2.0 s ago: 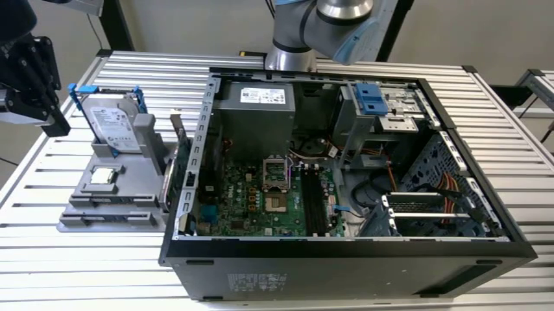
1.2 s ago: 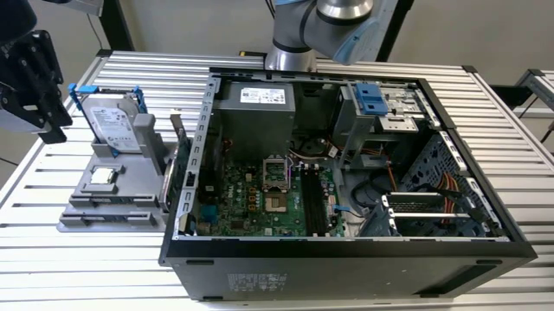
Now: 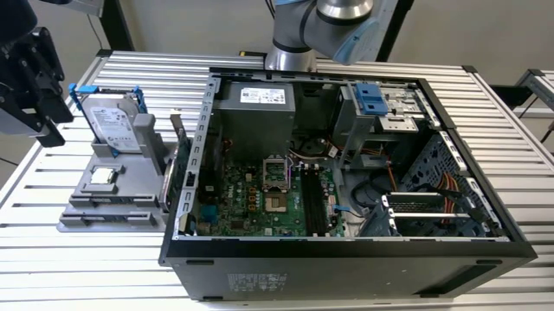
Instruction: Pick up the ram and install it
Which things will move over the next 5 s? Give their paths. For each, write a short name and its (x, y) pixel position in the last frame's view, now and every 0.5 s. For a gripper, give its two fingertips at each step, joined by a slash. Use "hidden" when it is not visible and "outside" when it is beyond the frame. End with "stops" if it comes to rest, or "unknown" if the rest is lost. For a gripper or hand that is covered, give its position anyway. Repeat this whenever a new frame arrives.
gripper: (65, 102)/(47, 152) (67, 104)/(47, 153) (69, 106)/(47, 156) (71, 109)/(48, 158) (72, 110)/(49, 160) (74, 112)/(50, 161) (75, 113)/(51, 162) (76, 114)/(51, 164) (77, 116)/(52, 165) stops

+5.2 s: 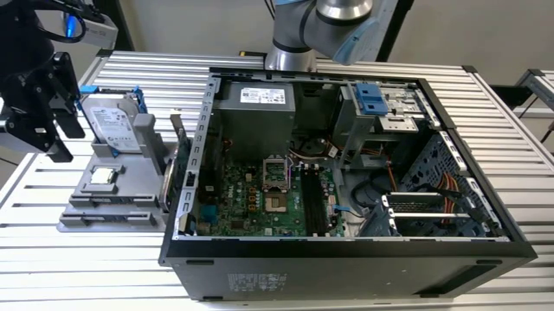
gripper: (79, 119)/(54, 168) (80, 120)/(55, 169) (81, 121)/(56, 170) (82, 123)/(57, 172) (83, 125)/(58, 174) (84, 127)/(59, 176) (84, 129)/(60, 178) (85, 131)/(61, 181) (86, 134)/(62, 183) stops

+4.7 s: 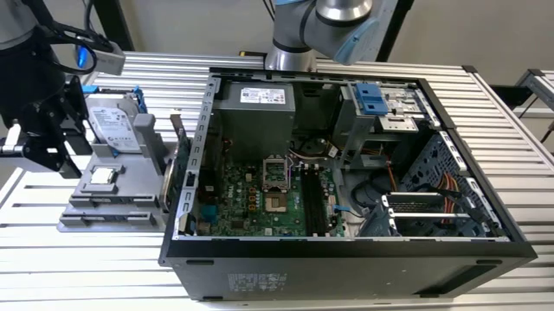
gripper: (87, 136)/(64, 185) (88, 137)/(65, 187) (89, 138)/(65, 187) (89, 139)/(66, 188) (90, 140)/(67, 189) (90, 141)/(68, 190) (92, 143)/(69, 192) (93, 146)/(71, 194) (94, 148)/(72, 196) (95, 150)/(74, 198) (96, 152)/(75, 200)

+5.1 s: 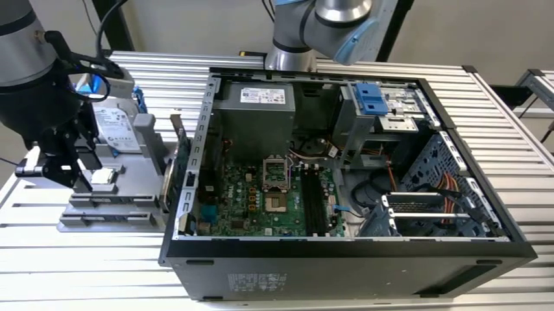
gripper: (96, 152)/(76, 200) (99, 152)/(78, 199) (100, 154)/(79, 201) (101, 154)/(81, 202) (102, 151)/(84, 199) (102, 152)/(84, 201) (102, 154)/(85, 202) (103, 156)/(86, 204) (104, 158)/(87, 206) (104, 160)/(87, 208) (105, 162)/(88, 210)

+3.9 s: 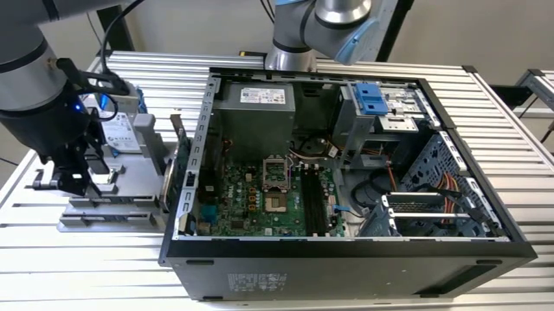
gripper: (104, 157)/(86, 205) (104, 159)/(87, 208) (105, 162)/(88, 210) (106, 164)/(89, 212) (107, 166)/(90, 215) (107, 169)/(90, 218) (108, 172)/(91, 220) (109, 174)/(92, 222) (110, 176)/(93, 224) (111, 178)/(94, 226) (112, 180)/(96, 227)

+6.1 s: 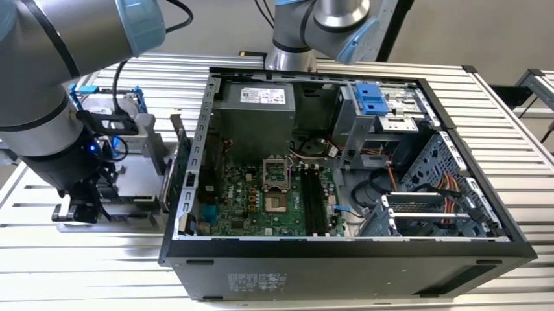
gripper: (113, 183)/(97, 230) (113, 185)/(98, 232) (114, 186)/(99, 233) (115, 188)/(99, 235) (115, 190)/(100, 237) (116, 192)/(101, 239) (116, 192)/(101, 239) (116, 192)/(101, 239) (112, 218)/(112, 218) stops

